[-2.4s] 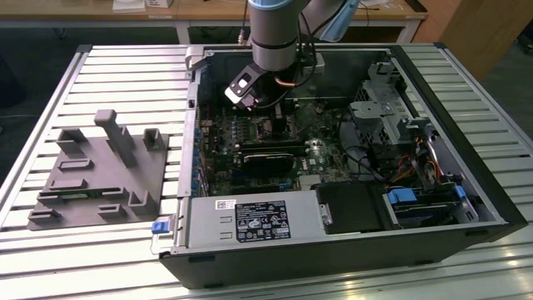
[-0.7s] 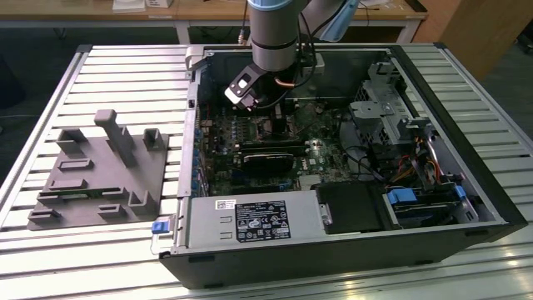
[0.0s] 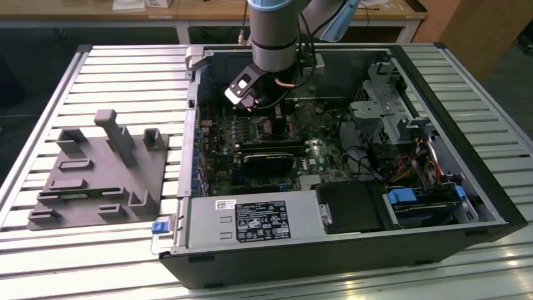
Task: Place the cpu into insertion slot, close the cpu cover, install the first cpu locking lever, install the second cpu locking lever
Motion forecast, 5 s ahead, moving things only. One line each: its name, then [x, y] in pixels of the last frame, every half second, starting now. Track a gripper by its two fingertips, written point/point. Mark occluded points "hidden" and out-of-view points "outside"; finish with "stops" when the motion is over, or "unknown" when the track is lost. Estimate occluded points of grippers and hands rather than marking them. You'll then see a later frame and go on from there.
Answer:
gripper: [277, 141]/[275, 125] [277, 141]/[275, 124] [277, 140]/[275, 124] [277, 140]/[275, 123] [278, 139]/[275, 122] [278, 138]/[275, 121] [278, 137]/[275, 121] [278, 137]/[275, 121] [277, 135]/[275, 124] [277, 132]/[276, 127] [276, 130]/[276, 129]

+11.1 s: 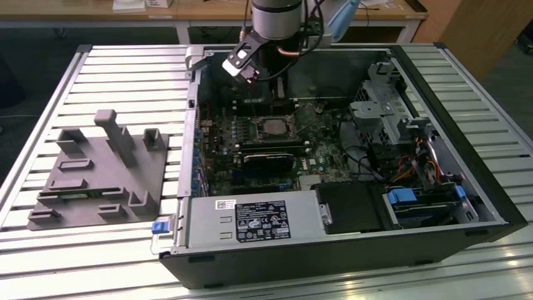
gripper: [278, 117]/[278, 116] [278, 115]/[278, 115] [278, 115]/[278, 115] [278, 115]/[278, 115] [278, 115]/[278, 114] [281, 114]/[281, 114] [286, 114]/[286, 114] [292, 114]/[292, 114] [296, 114]/[296, 113] stops

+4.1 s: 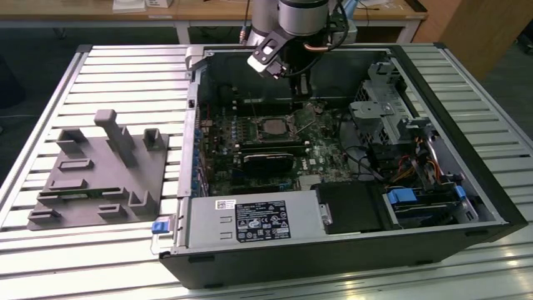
gripper: [296, 114]/[296, 113] [297, 113]/[297, 113] [297, 112]/[297, 112] [298, 112]/[298, 112] [303, 112]/[303, 112] [309, 112]/[308, 112] [313, 112]/[313, 111] [317, 111]/[317, 111] [320, 112]/[320, 111] stops

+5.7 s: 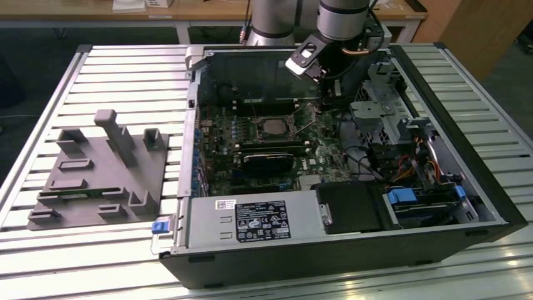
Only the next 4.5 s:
metal CPU socket cover: [304, 118] [304, 118] [304, 117] [303, 117] [302, 116] [302, 116] [301, 115] [299, 115] [296, 114] [293, 114]
gripper: [322, 115]/[322, 114] [319, 115]/[319, 115] [319, 115]/[319, 115] [319, 115]/[319, 115] [316, 115]/[316, 115] [316, 115]/[316, 115] [315, 115]/[315, 115] [311, 115]/[311, 115] [305, 116]/[305, 116] [299, 116]/[299, 116]

